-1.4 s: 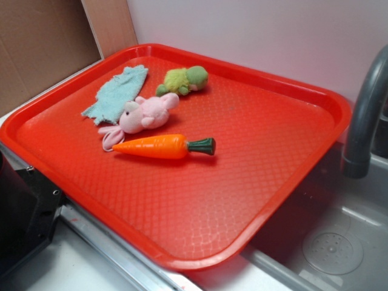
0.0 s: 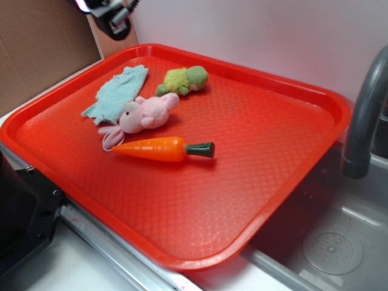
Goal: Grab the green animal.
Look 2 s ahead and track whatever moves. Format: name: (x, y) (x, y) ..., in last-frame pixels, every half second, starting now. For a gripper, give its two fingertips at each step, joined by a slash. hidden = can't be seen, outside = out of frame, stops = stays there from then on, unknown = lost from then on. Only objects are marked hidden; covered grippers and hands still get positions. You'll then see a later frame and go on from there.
robot's right gripper: (101, 15)/(127, 35) (134, 38)/(160, 60) (168, 67)/(189, 91) (185, 83)/(198, 101) (184, 86)/(195, 100)

